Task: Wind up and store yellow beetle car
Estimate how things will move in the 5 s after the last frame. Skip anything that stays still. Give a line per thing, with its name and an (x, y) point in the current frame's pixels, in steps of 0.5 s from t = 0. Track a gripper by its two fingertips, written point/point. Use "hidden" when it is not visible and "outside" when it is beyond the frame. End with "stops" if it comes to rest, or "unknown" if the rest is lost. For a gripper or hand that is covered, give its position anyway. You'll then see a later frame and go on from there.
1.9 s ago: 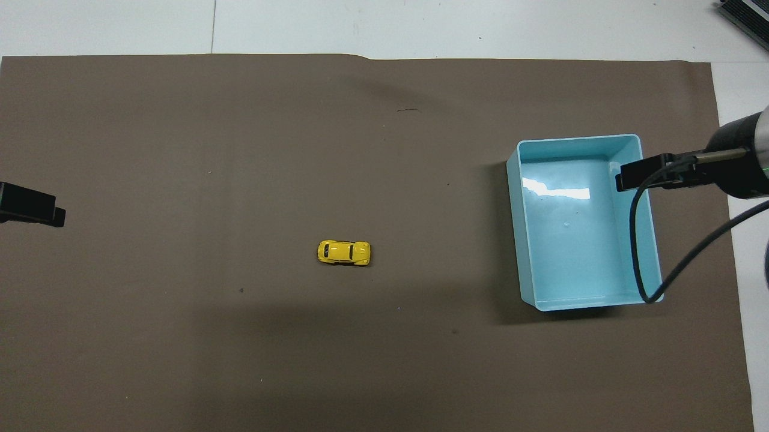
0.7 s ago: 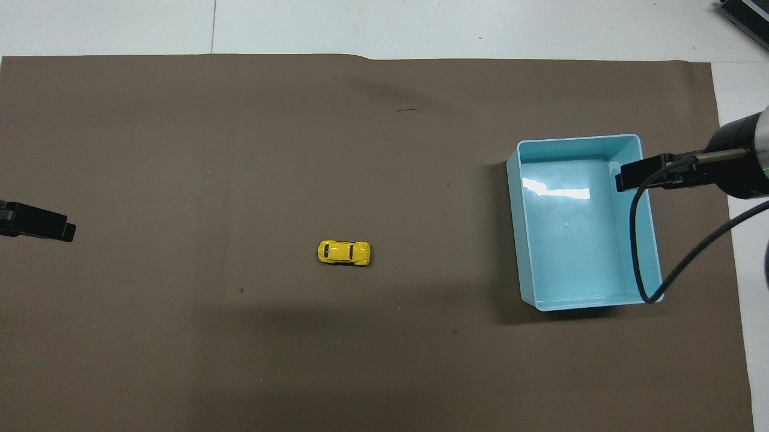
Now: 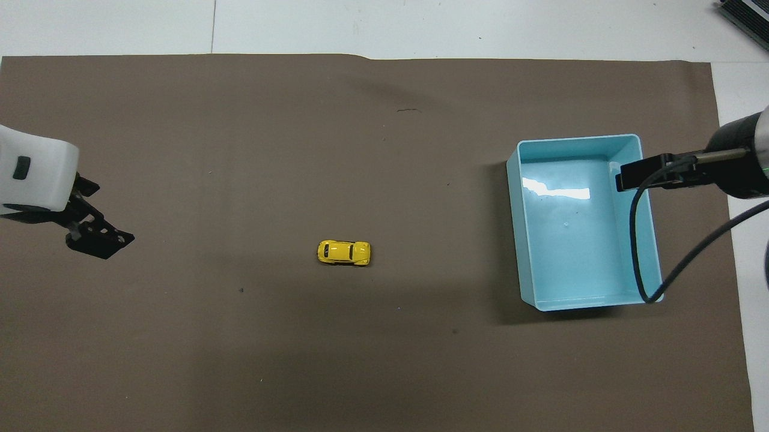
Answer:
yellow beetle toy car: (344, 252) (344, 252) (344, 252) (344, 252) (344, 252) (344, 252) (344, 248) (337, 247) (317, 245) (296, 244) (256, 239)
robot's left gripper: (153, 234)/(128, 186) (227, 233)/(212, 185) (298, 245)/(289, 201) (330, 258)/(323, 215) (344, 269)/(339, 227) (340, 262)/(338, 234) (340, 258)/(339, 238) (334, 257)/(332, 237) (303, 255)/(302, 234) (272, 252)/(273, 231) (244, 247)/(245, 227)

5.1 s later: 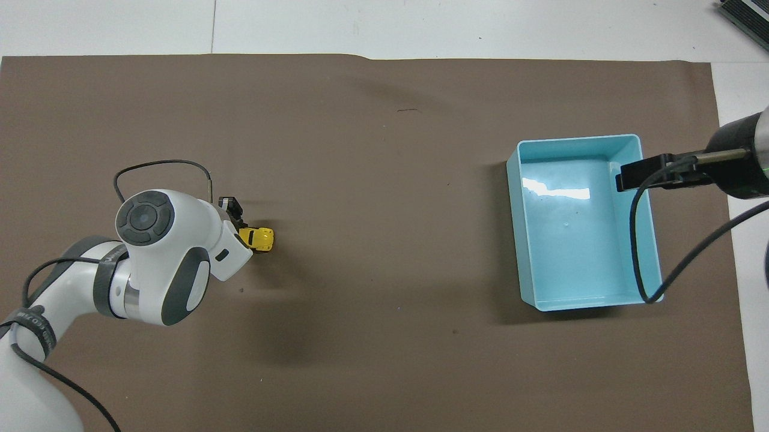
yellow beetle toy car: (249, 238) (235, 236) (325, 243) (449, 259) (488, 258) stops
robot's left gripper: (241, 247)/(242, 226) (221, 252)/(223, 224) (201, 231)/(198, 186) (162, 205)/(134, 163) (143, 181)/(93, 162) (128, 173)/(69, 173) (102, 188)/(37, 189) (102, 198)/(37, 199) stops
robot's right gripper: (684, 179)/(620, 183) (684, 179)/(620, 183) (684, 179)/(620, 183) (684, 179)/(620, 183) (684, 179)/(620, 183) (684, 179)/(620, 183) (684, 179)/(620, 183) (668, 176)/(606, 191) (618, 198)/(580, 248) (568, 195)/(552, 252) (515, 206)/(509, 258)

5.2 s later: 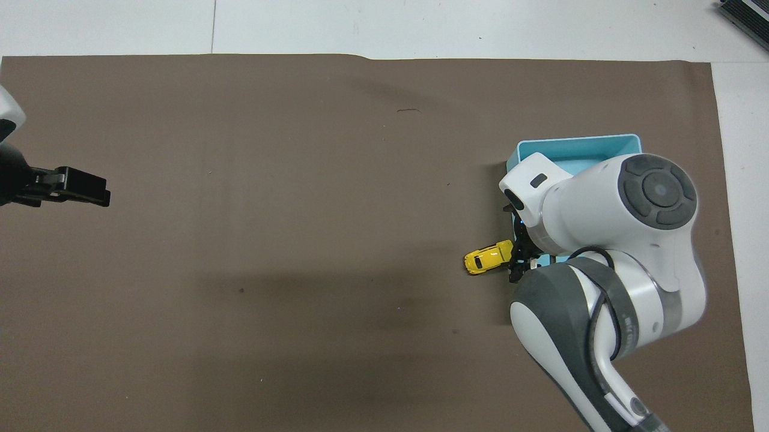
yellow beetle toy car: (490, 257) (490, 257) (490, 257) (490, 257) (489, 253) (480, 237) (490, 213) (532, 199) (566, 208) (580, 224) (568, 232)
robot's right gripper: (508, 211)/(505, 262) (500, 222)/(500, 269) (487, 231)/(489, 275) (480, 234)/(486, 275) (479, 241)/(484, 261) (467, 218)/(470, 239) (492, 194)/(494, 218) (549, 187)/(549, 210) (567, 202)/(569, 224) (571, 213)/(573, 234) (558, 223)/(560, 243)

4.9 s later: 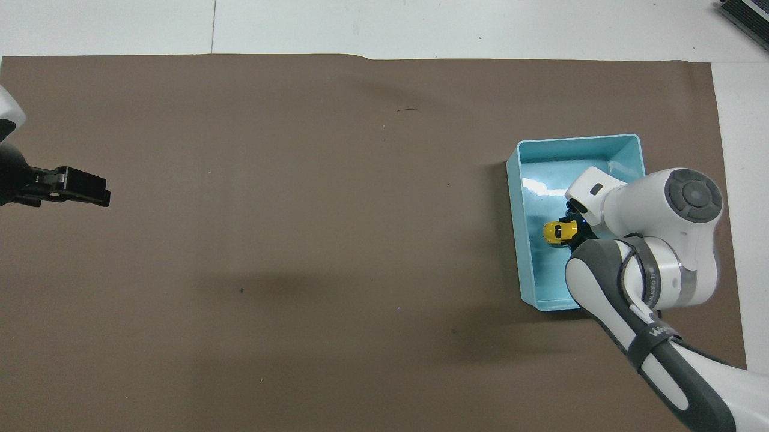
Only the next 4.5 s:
robot's right gripper: (561, 221)/(563, 241) (558, 216)/(561, 248) (575, 187)/(574, 232) (607, 169)/(583, 212) (617, 181)/(569, 208) (637, 192)/(577, 201) (657, 188)/(595, 195) (667, 186)/(605, 192) stops

